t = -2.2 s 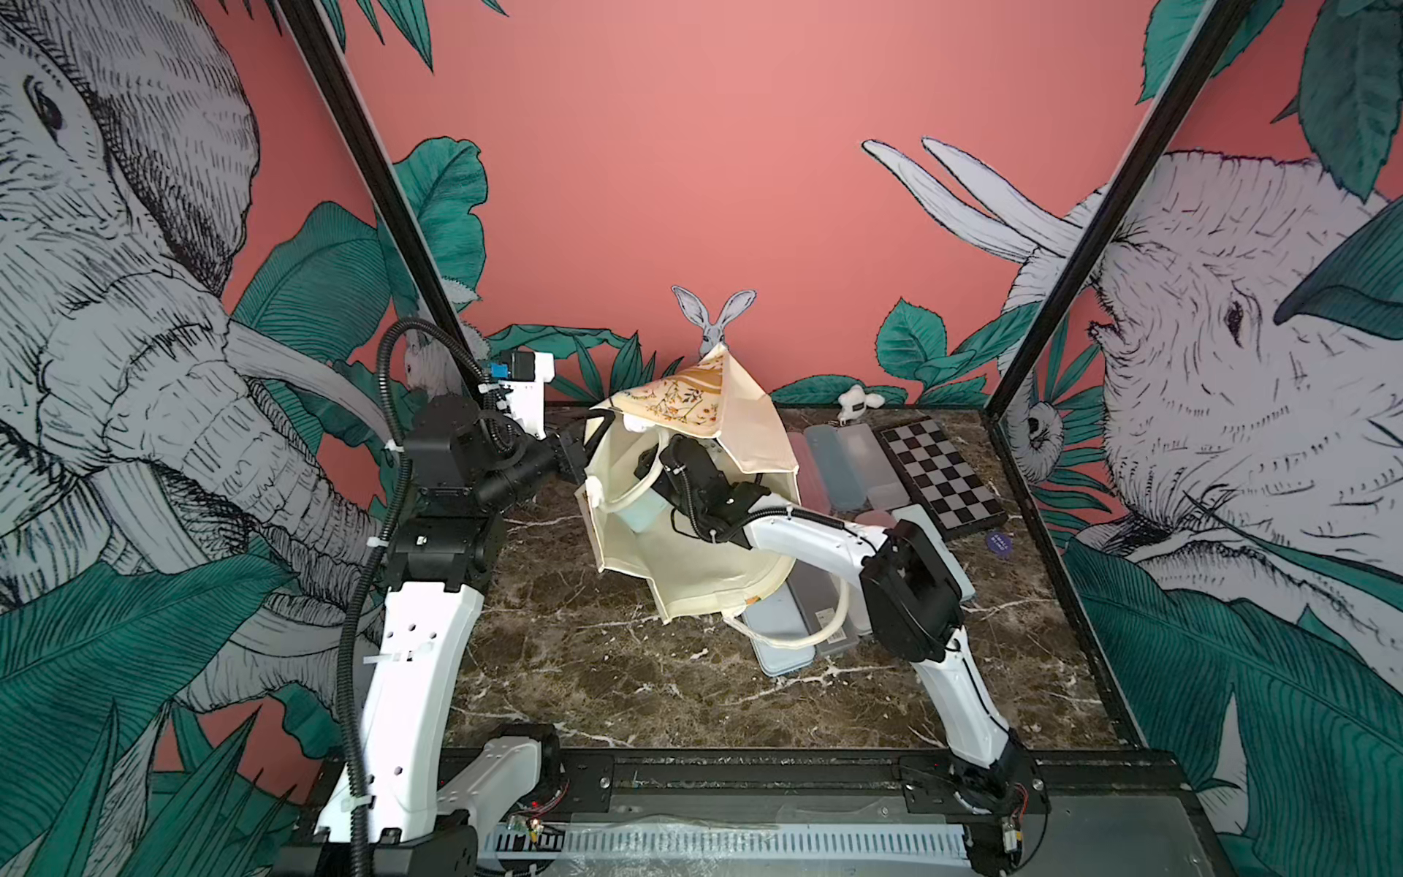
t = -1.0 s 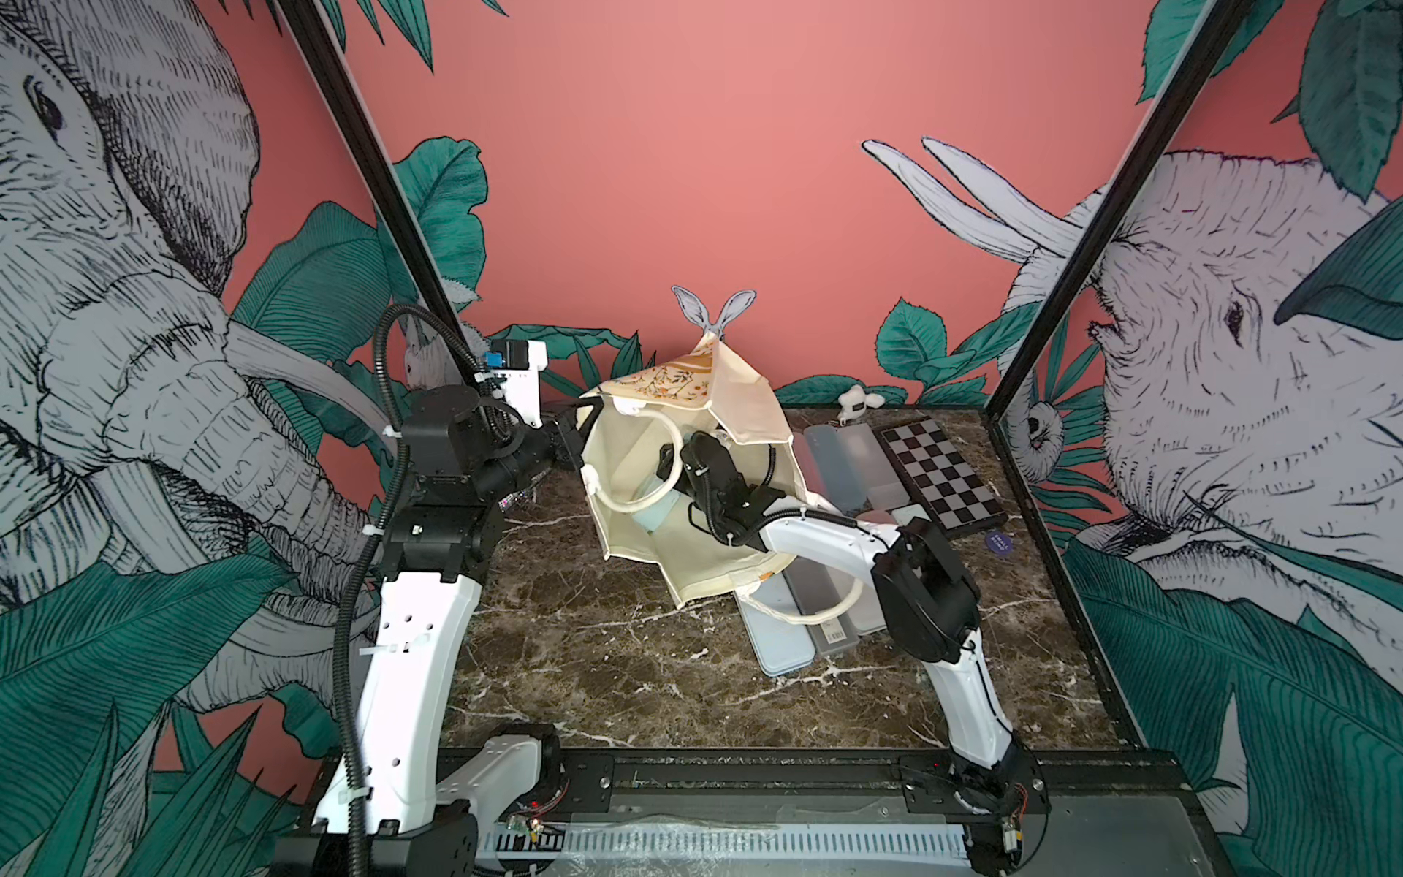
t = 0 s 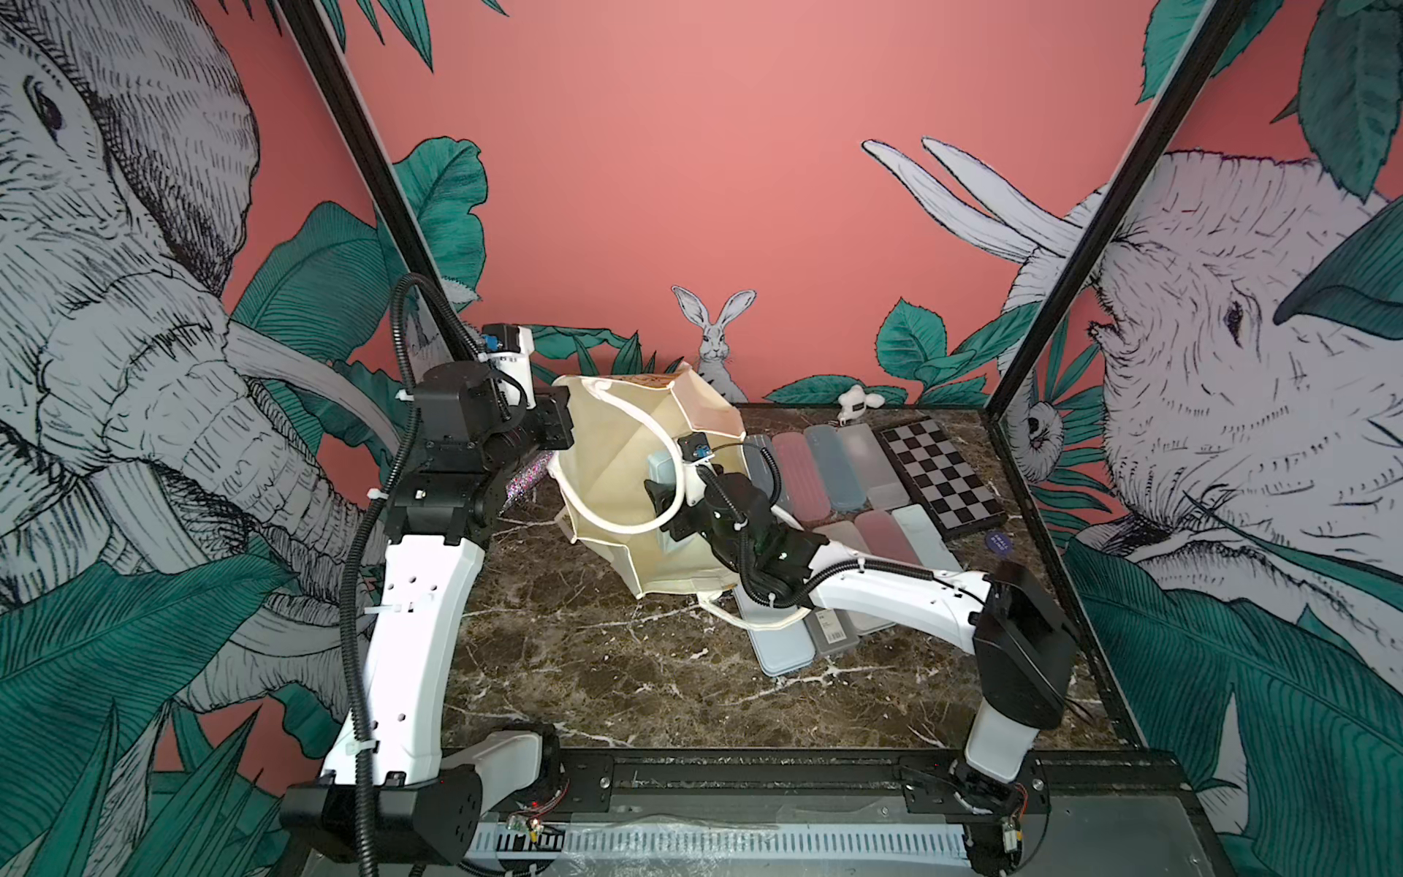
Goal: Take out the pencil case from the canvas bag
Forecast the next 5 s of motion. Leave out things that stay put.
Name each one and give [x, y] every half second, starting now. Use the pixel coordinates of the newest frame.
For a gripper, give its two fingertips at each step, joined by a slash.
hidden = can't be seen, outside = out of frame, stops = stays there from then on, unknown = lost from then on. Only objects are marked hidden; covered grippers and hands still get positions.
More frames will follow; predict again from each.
cream canvas bag: [651, 480] [603, 482] [585, 484] [566, 486] [560, 491] [562, 498] [563, 505] [565, 508] [555, 514] stops
pale mint pencil case: [669, 478] [695, 491] [706, 491] [717, 491] [723, 492] stops
left gripper: [566, 388]/[572, 397] [555, 390]/[561, 399] [535, 390]/[542, 399] [516, 390]/[523, 399] [514, 393]/[520, 402] [522, 398]/[529, 407] [531, 402]/[538, 411] [534, 407]/[541, 416] [526, 411]/[533, 420] stops
right gripper: [649, 487]/[677, 476] [677, 502]/[704, 493] [687, 489]/[715, 481] [697, 477]/[726, 470] stops

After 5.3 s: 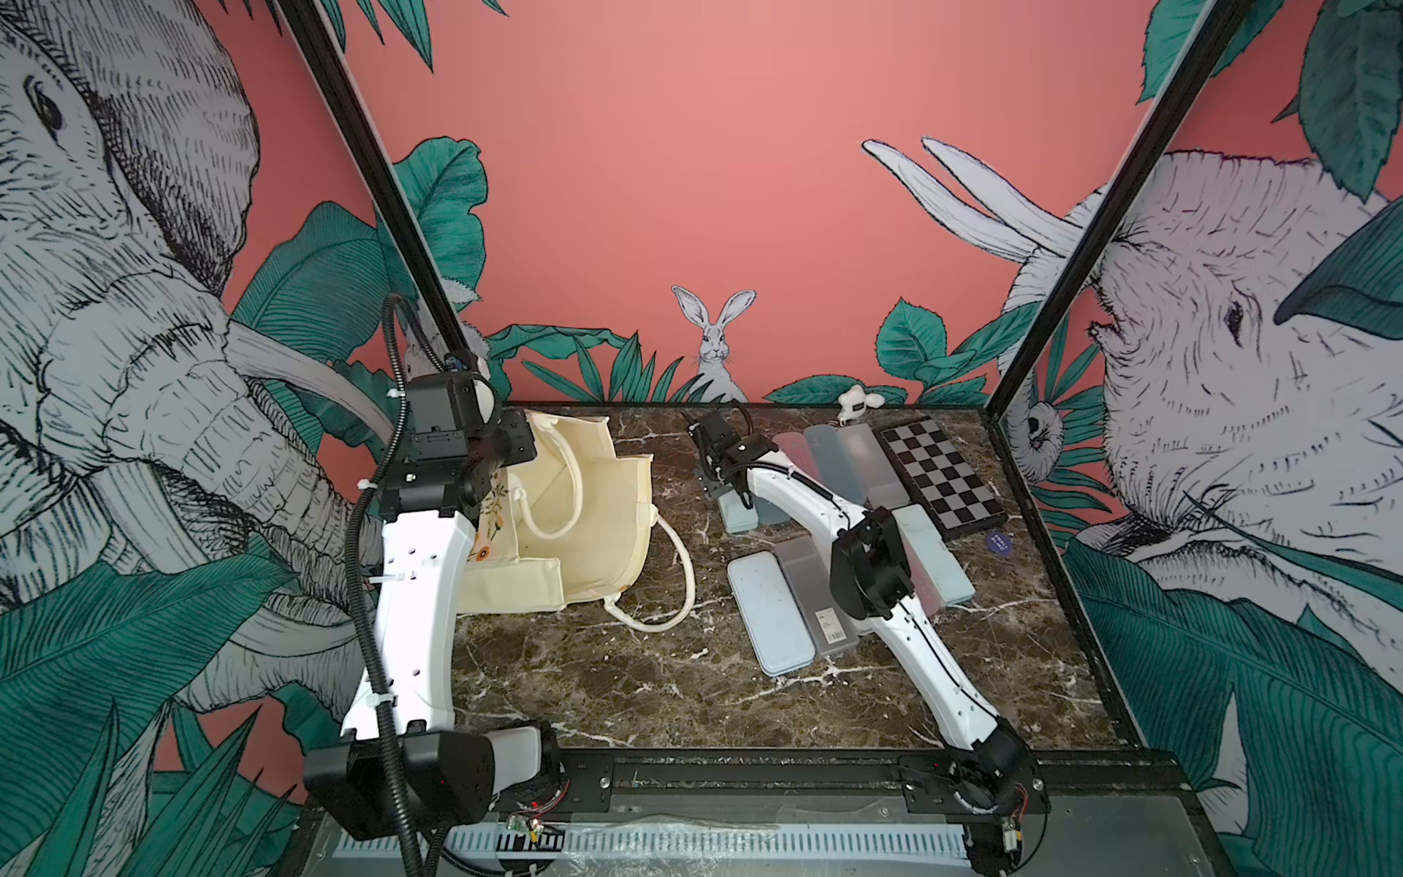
cream canvas bag: [550, 517] [567, 499] [584, 482] [598, 477] [613, 467] [626, 460] [643, 453] [651, 447] stops
left gripper: [522, 414]/[528, 423] [525, 398]/[531, 407] [528, 382]/[534, 391] [548, 369]/[555, 378] [568, 365]/[574, 374] [577, 359]/[584, 367] [585, 378]/[591, 385] [585, 394]/[591, 400] [584, 392]/[591, 399] [590, 385]/[596, 392] [595, 365]/[602, 384]
right gripper: [708, 482]/[737, 471] [709, 523]/[730, 503] [710, 564]/[723, 535] [720, 538]/[731, 514] [691, 515]/[704, 531] [698, 507]/[711, 534] [706, 454]/[713, 472] [703, 409]/[706, 419] [698, 404]/[700, 413] [699, 394]/[703, 403] [699, 381]/[704, 396]

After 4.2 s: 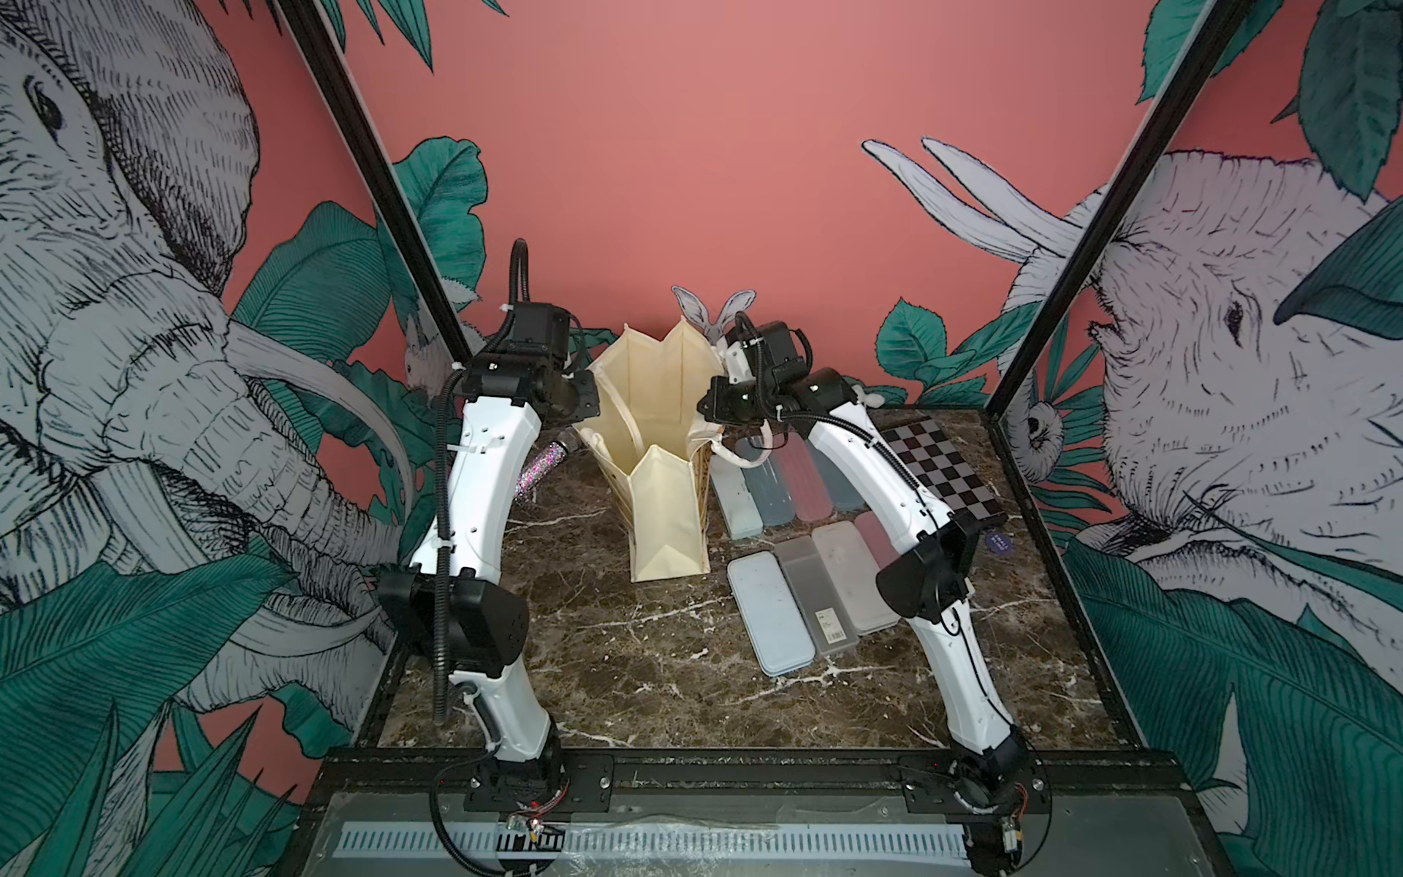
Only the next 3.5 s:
left gripper: [588, 392]/[594, 399] [591, 380]/[598, 388] [597, 353]/[605, 382] [576, 417]/[594, 438] [547, 506]/[578, 508] [551, 534]/[583, 532] [562, 541]/[592, 539] [566, 529]/[595, 528]
right gripper: [699, 401]/[701, 410] [699, 388]/[703, 399] [699, 375]/[704, 395] [764, 426]/[779, 438] [845, 493]/[873, 493] [882, 514]/[912, 513] [904, 522]/[932, 522] [905, 522]/[933, 522]

